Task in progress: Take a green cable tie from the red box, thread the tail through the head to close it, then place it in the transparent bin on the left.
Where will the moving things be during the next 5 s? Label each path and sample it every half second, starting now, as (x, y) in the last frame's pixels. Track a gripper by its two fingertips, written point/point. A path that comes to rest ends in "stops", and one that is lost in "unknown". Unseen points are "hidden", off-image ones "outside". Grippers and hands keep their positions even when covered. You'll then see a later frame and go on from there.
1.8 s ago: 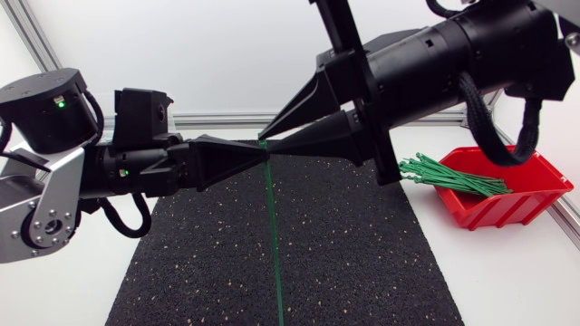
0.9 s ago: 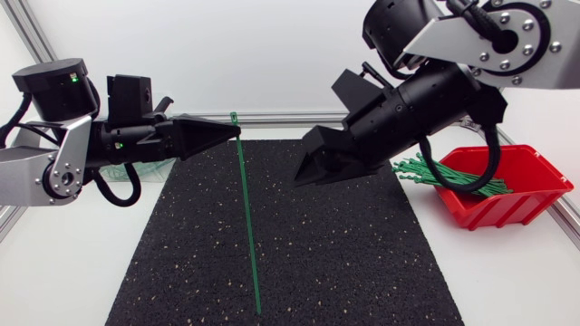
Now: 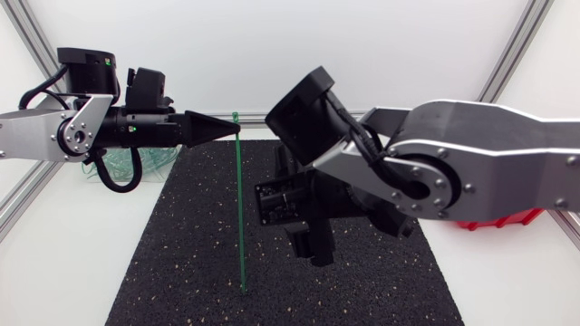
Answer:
green cable tie: (240, 202) (234, 198) (230, 199) (225, 200) stops
robot's left gripper: (241, 130)/(241, 130) (237, 127)/(237, 127) (232, 133)/(232, 133) (232, 136)/(232, 136) (231, 135)/(231, 135) (231, 137)/(231, 137) (230, 135)/(230, 135) (229, 137)/(229, 137) (231, 139)/(231, 139) stops
robot's right gripper: (285, 230)/(276, 179) (275, 220)/(244, 184) (253, 224)/(216, 203) (240, 241)/(203, 225) (232, 252)/(194, 241) (212, 252)/(192, 247) (210, 267)/(196, 264) (215, 261)/(202, 258) (217, 256)/(205, 252) (215, 256)/(207, 253) (214, 261)/(207, 259)

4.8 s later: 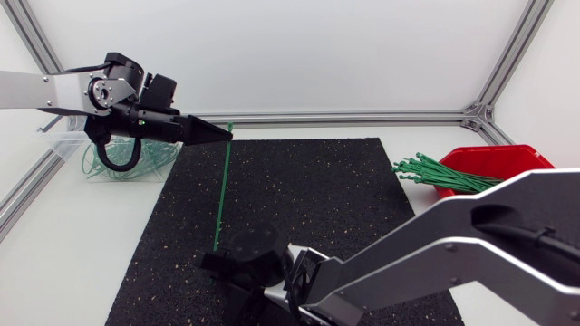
green cable tie: (222, 203) (223, 202) (225, 201) (231, 199) (237, 197) (254, 201) (270, 205) (286, 209) (290, 203) (279, 188) (267, 175)
robot's left gripper: (233, 139)/(233, 139) (233, 139)/(233, 139) (236, 140)/(236, 140) (234, 135)/(234, 135) (239, 143)/(239, 143) (264, 148)/(264, 148) (272, 146)/(273, 146) (272, 148)/(272, 148) (276, 155)/(276, 155) (274, 149)/(274, 150) (255, 139)/(255, 139)
robot's right gripper: (214, 258)/(206, 256) (212, 261)/(208, 260) (206, 242)/(206, 242) (228, 231)/(228, 231) (242, 249)/(242, 249) (257, 252)/(257, 252) (268, 258)/(268, 258) (272, 237)/(272, 237) (265, 195)/(265, 195) (259, 166)/(259, 166) (229, 148)/(229, 148)

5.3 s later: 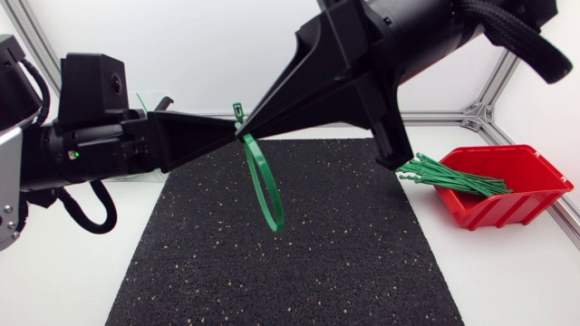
green cable tie: (260, 169) (268, 167) (271, 162) (270, 161) (270, 161) (272, 162) (269, 158) (266, 153) (272, 153) (268, 158) (260, 167)
robot's left gripper: (250, 131)/(250, 131) (259, 134)/(259, 134) (259, 129)/(259, 129) (258, 128)/(258, 128) (257, 126)/(257, 126) (262, 128)/(262, 128) (265, 125)/(265, 125) (263, 124)/(263, 124) (264, 125)/(264, 125) (262, 133)/(262, 133) (259, 146)/(259, 146)
robot's right gripper: (232, 139)/(232, 139) (235, 121)/(235, 121) (242, 116)/(242, 116) (243, 118)/(243, 118) (243, 123)/(243, 123) (243, 119)/(243, 119) (241, 120)/(241, 120) (240, 104)/(240, 104) (241, 103)/(241, 103) (234, 90)/(251, 120) (253, 78)/(272, 114)

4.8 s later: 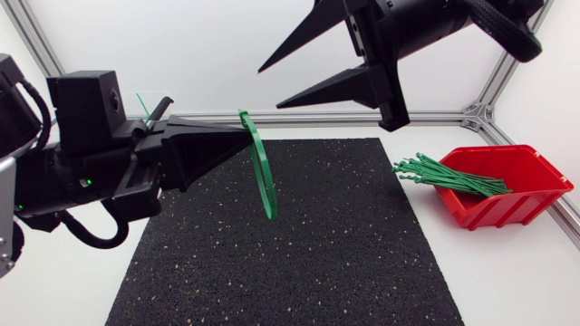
green cable tie: (260, 164) (261, 172) (261, 179) (262, 186) (262, 191) (263, 195) (236, 175) (192, 144) (147, 118) (102, 91) (111, 132)
robot's left gripper: (256, 138)/(256, 138) (259, 153)/(259, 153) (261, 157)/(261, 157) (264, 159)/(264, 159) (273, 164)/(273, 164) (270, 173)/(270, 173) (243, 173)/(243, 173) (154, 102)/(154, 102) (96, 61)/(96, 61) (63, 69)/(100, 81) (70, 81)/(111, 97)
robot's right gripper: (251, 71)/(271, 110) (249, 92)/(267, 124) (244, 111)/(259, 134) (243, 135)/(247, 141) (249, 137)/(250, 137) (249, 139)/(253, 144) (271, 149)/(310, 165) (307, 149)/(353, 152) (334, 133)/(382, 134) (350, 137)/(401, 138) (371, 133)/(424, 137)

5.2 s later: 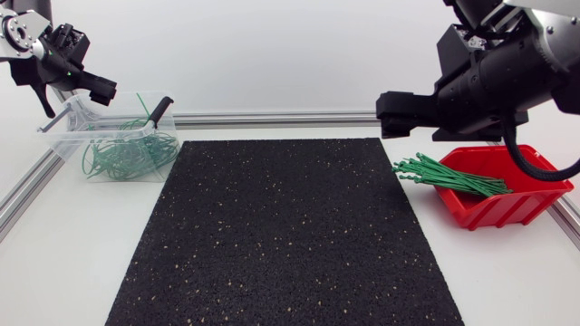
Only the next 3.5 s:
robot's left gripper: (69, 82)/(111, 97) (72, 90)/(112, 99) (32, 47)/(89, 58) outside/(64, 83) outside/(52, 129) (26, 175)/(89, 178) (66, 203)/(117, 204) (66, 203)/(117, 204)
robot's right gripper: (377, 137)/(432, 140) (392, 134)/(450, 138) (454, 123)/(519, 130) (519, 138)/outside (533, 171)/outside (524, 184)/outside (476, 189)/(535, 191) (452, 197)/(504, 196)

